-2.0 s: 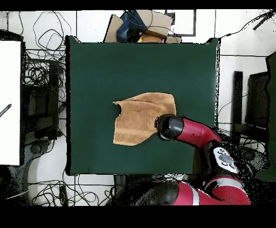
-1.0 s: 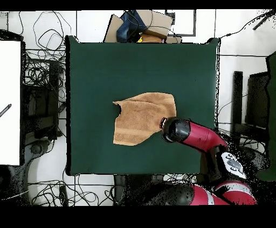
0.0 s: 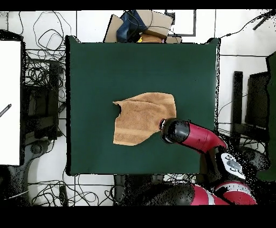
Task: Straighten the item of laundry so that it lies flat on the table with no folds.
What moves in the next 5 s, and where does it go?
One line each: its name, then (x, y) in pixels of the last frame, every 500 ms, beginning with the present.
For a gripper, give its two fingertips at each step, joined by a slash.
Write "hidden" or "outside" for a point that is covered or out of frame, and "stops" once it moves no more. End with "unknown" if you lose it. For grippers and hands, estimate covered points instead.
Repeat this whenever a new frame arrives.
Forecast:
gripper: (168, 126)/(171, 126) (166, 125)/(173, 127) (166, 124)/(173, 127) (165, 124)/(172, 127) (161, 122)/(169, 124) (158, 121)/(166, 123) (158, 120)/(166, 122) (158, 120)/(165, 122) (158, 121)/(166, 123) (159, 123)/(167, 125) (157, 126)/(164, 128)

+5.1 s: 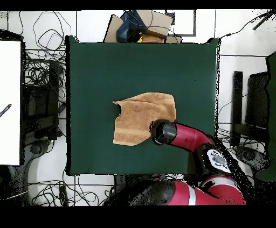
gripper: (156, 127)/(164, 129) (154, 129)/(162, 131) (155, 129)/(162, 131) (156, 129)/(163, 131) (154, 125)/(162, 127) (149, 122)/(157, 124) (152, 122)/(159, 124) (159, 125)/(167, 127) (161, 126)/(168, 128) (160, 126)/(167, 129) (159, 127)/(166, 130)

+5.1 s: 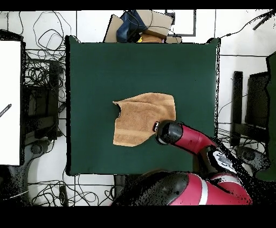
gripper: (159, 127)/(166, 130) (158, 126)/(165, 129) (161, 127)/(162, 128) (162, 127)/(162, 127) (161, 127)/(161, 127) (161, 127)/(161, 127) (161, 126)/(161, 126) (163, 123)/(163, 123) (166, 120)/(166, 120) (166, 119)/(166, 119) (166, 117)/(166, 117)

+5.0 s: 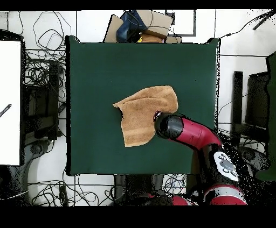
tan towel: (147, 114) (149, 113) (151, 113) (153, 113) (154, 112) (155, 113) (155, 114) (155, 115) (155, 115) (157, 115) (161, 116)
gripper: (166, 117)/(166, 117) (168, 115)/(168, 115) (171, 114)/(171, 114) (172, 114)/(172, 114) (173, 114)/(173, 114) (174, 113)/(174, 113) (172, 116)/(172, 116) (171, 119)/(171, 119) (173, 119)/(173, 119) (175, 117)/(175, 117) (180, 118)/(180, 118)

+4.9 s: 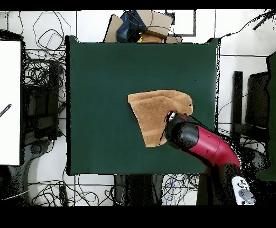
gripper: (179, 116)/(179, 116) (180, 123)/(180, 123) (178, 124)/(180, 125) (175, 122)/(183, 126) (173, 122)/(181, 126) (171, 122)/(178, 126) (170, 118)/(177, 121) (171, 111)/(179, 114) (171, 107)/(179, 111) stops

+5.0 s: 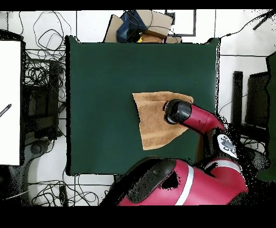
gripper: (170, 107)/(177, 110) (170, 107)/(177, 110) (172, 109)/(174, 110) (173, 110)/(173, 110) (173, 110)/(173, 110) (174, 110)/(174, 110) (173, 106)/(181, 110) (173, 106)/(181, 110) (173, 106)/(180, 109) (175, 108)/(183, 111) (175, 109)/(182, 112)

